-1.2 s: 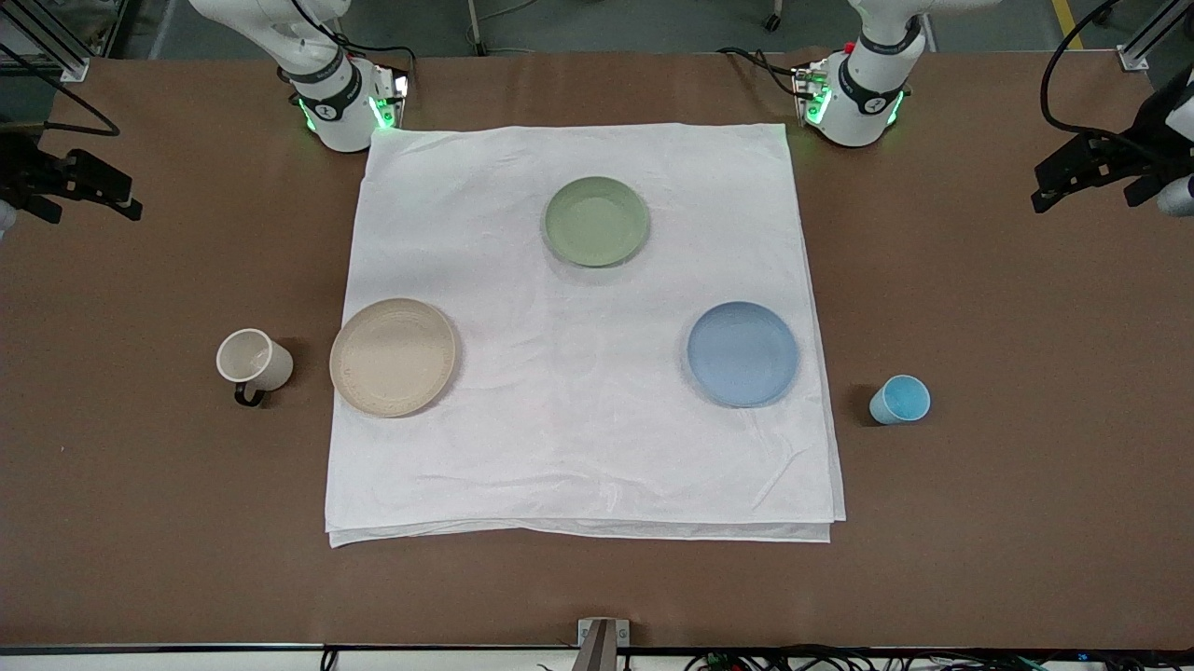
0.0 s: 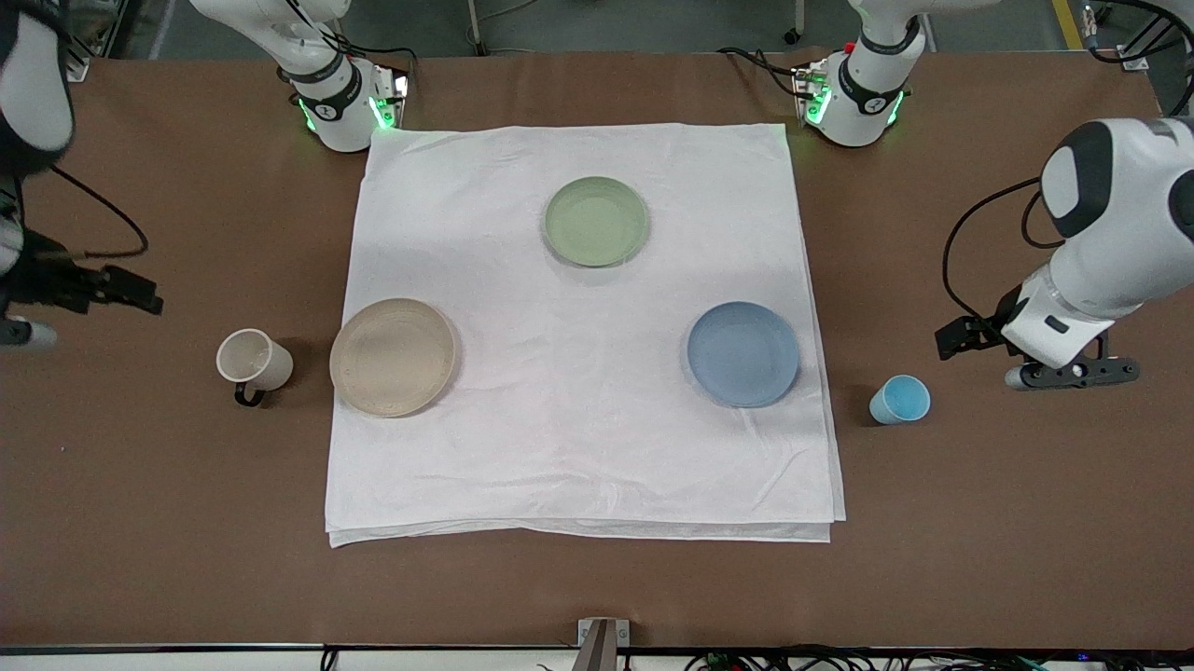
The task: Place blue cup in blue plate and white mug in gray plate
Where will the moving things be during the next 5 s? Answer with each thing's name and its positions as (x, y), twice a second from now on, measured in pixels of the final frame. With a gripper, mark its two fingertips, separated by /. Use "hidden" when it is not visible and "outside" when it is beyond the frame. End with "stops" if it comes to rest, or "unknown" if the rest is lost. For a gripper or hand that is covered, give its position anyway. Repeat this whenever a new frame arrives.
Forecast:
white mug with black handle: (254, 363) (254, 363) (254, 363) (260, 359) (322, 344) (375, 335) (391, 335) stops
blue cup: (899, 399) (899, 399) (899, 399) (901, 401) (890, 389) (832, 367) (748, 351) stops
robot's left gripper: (944, 354)/(1006, 350) (921, 378)/(971, 374) (914, 396)/(953, 392) (916, 402)/(934, 400) (931, 397)/(932, 397) (823, 351)/(824, 351) (762, 343)/(763, 343) (762, 357)/(789, 348) (848, 341)/(914, 328) (1017, 302)/(1101, 293) (1059, 217)/(1146, 212)
robot's right gripper: (88, 303)/(155, 303) (180, 395)/(233, 399) (221, 389)/(258, 394) (243, 387)/(253, 388) (302, 369)/(312, 372) (375, 359)/(385, 362) (353, 356)/(388, 367) (205, 342)/(266, 348) (110, 322)/(176, 327) (100, 308)/(168, 312) (90, 240)/(161, 241)

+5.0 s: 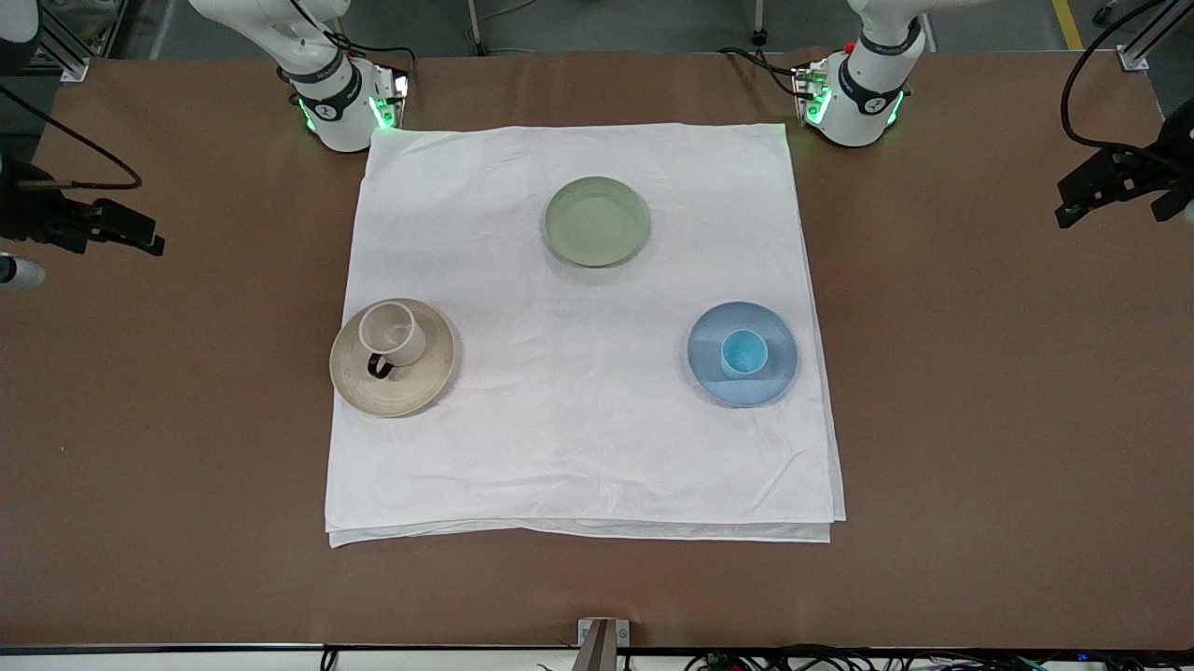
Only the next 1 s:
robot's left gripper: (1061, 221)/(1148, 215) (1044, 214)/(1128, 209) (1031, 213)/(1113, 210)
robot's right gripper: (89, 245)/(160, 246) (75, 203)/(149, 203) (62, 202)/(136, 202)

